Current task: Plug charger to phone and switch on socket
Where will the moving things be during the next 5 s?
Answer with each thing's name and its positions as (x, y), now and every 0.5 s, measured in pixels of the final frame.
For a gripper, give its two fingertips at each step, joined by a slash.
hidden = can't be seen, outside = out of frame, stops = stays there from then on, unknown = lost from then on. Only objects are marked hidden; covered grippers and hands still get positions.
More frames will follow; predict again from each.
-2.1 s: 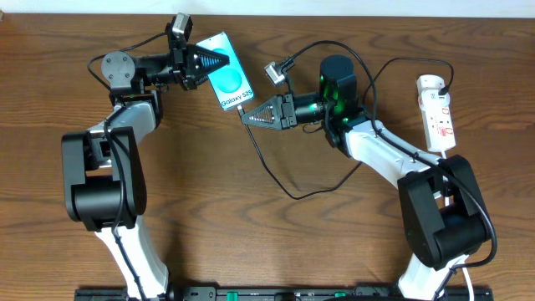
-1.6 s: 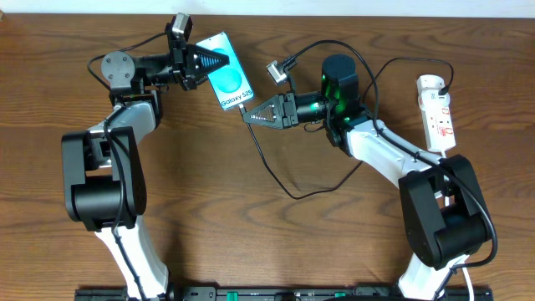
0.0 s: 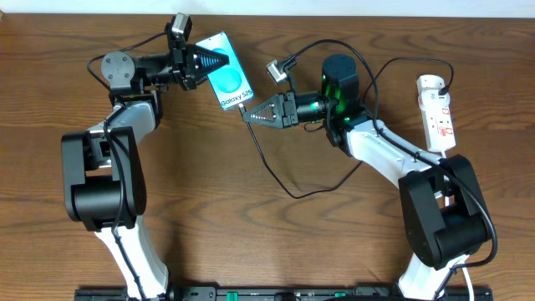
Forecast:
robot's left gripper: (227, 59)/(227, 58) (227, 59)/(227, 58) (227, 59)/(227, 58) (227, 58)/(227, 58) (232, 58)/(232, 57) (233, 57)/(233, 56) (237, 60)/(237, 59) (237, 62)/(237, 61) (237, 62)/(237, 61) (229, 60)/(229, 59) (222, 58)/(222, 57)
robot's right gripper: (244, 117)/(244, 117) (244, 116)/(244, 116) (242, 116)/(242, 116) (242, 116)/(242, 116) (242, 116)/(242, 116) (244, 115)/(244, 115) (245, 111)/(246, 111) (245, 109)/(247, 110) (244, 107)/(248, 111) (260, 98)/(265, 104) (298, 120)/(319, 137)

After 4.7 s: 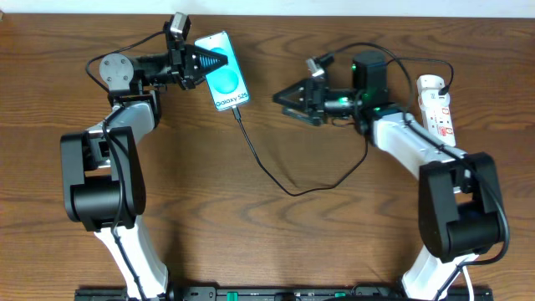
blue Galaxy S25 phone: (222, 71) (220, 70) (221, 82) (223, 91) (223, 90) (224, 99) (225, 123) (225, 131) stops
black charger cable: (349, 172) (349, 172) (350, 175) (352, 177) (356, 176) (360, 181) (366, 193) (370, 200) stops
robot's left gripper: (225, 59)/(225, 58) (222, 58)/(222, 57) (225, 71)/(224, 70) (227, 83)/(227, 82) (223, 73)/(223, 72) (220, 96)/(220, 94) (225, 111)/(225, 110) (226, 117)/(226, 116) (224, 124)/(225, 123) (224, 125)/(225, 124) (228, 122)/(229, 121)
robot's right gripper: (277, 98)/(286, 111) (308, 116)/(335, 130) (341, 104)/(379, 113) (345, 113)/(385, 121) (344, 113)/(384, 120) (344, 111)/(384, 119) (344, 111)/(384, 118) (345, 109)/(386, 117) (343, 109)/(383, 117) (343, 109)/(383, 117) (337, 116)/(377, 124)

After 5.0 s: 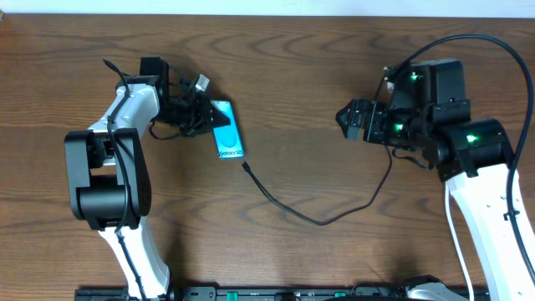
blue Galaxy S25 phone: (226, 130) (227, 109) (209, 101) (207, 97) (199, 89) (193, 73) (189, 59) stops
robot's left gripper: (228, 122)/(229, 121) (229, 98)/(229, 97) (212, 91)/(212, 90) (211, 87)/(211, 86) (202, 78)/(202, 78) (193, 54)/(193, 54) (191, 49)/(191, 48) stops
robot's right gripper: (337, 116)/(377, 124) (309, 132)/(347, 136) (280, 150)/(316, 153) (263, 167)/(299, 168) (250, 159)/(287, 161) (227, 136)/(258, 130) (243, 141)/(278, 134) (253, 146)/(289, 137) (242, 155)/(278, 142) (236, 167)/(271, 152) (236, 178)/(265, 165)

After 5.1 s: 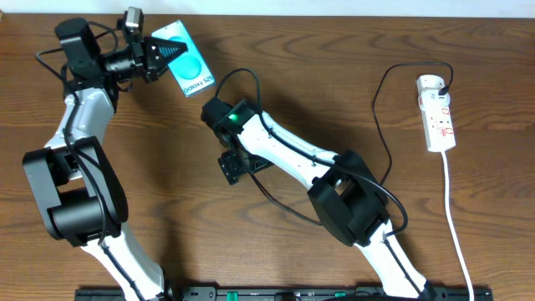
robot's right gripper: (236, 178)/(263, 166) (240, 176)/(259, 167) (243, 179)/(261, 171) (236, 181)/(254, 173) (237, 182)/(250, 176) (237, 179)/(249, 173) (237, 173)/(251, 168) (239, 171)/(253, 166) (239, 168)/(250, 163) (244, 167)/(246, 166) (245, 166)/(245, 166)

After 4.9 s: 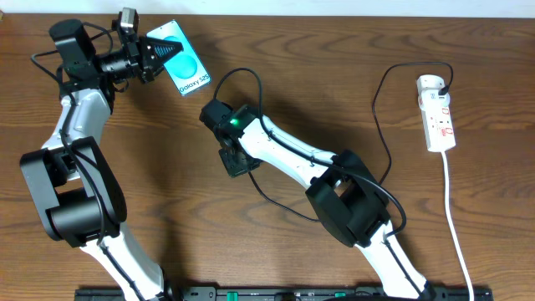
blue Galaxy S25 phone: (179, 58) (179, 58) (179, 58) (178, 57) (178, 57) (178, 57) (178, 57) (178, 55) (180, 46) (182, 38) (195, 36)
black charger cable: (369, 199) (369, 199) (369, 199) (369, 199) (366, 196) (355, 183) (344, 166) (347, 156) stops
robot's left gripper: (181, 47)/(181, 46) (181, 47)/(181, 46) (181, 47)/(181, 46) (181, 47)/(181, 46) (181, 46)/(180, 46) (181, 46)/(180, 46) (181, 46)/(180, 46) (180, 45)/(180, 44) (180, 23)/(180, 23) (180, 21)/(179, 21) (204, 23)/(203, 22)
robot's right gripper: (245, 166)/(245, 166) (245, 166)/(245, 166) (245, 166)/(245, 166) (244, 167)/(244, 167) (247, 163)/(247, 163) (233, 151)/(233, 151) (219, 138)/(219, 138) (242, 107)/(242, 107) (235, 103)/(235, 103) (232, 101)/(232, 101) (232, 99)/(232, 99)

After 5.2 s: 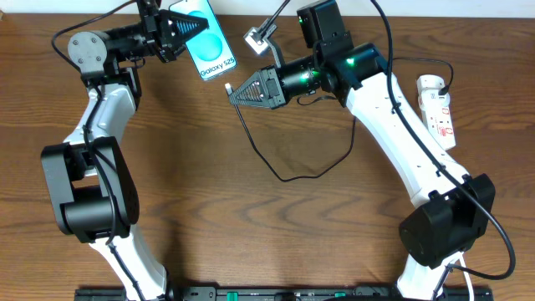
robot's right gripper: (232, 99)/(232, 99) (230, 99)/(230, 99) (230, 96)/(230, 96) (230, 90)/(230, 90) (230, 90)/(230, 90) (230, 90)/(230, 90) (228, 91)/(228, 91) (228, 89)/(228, 89) (227, 88)/(227, 88) (227, 88)/(227, 88) (229, 92)/(229, 92)

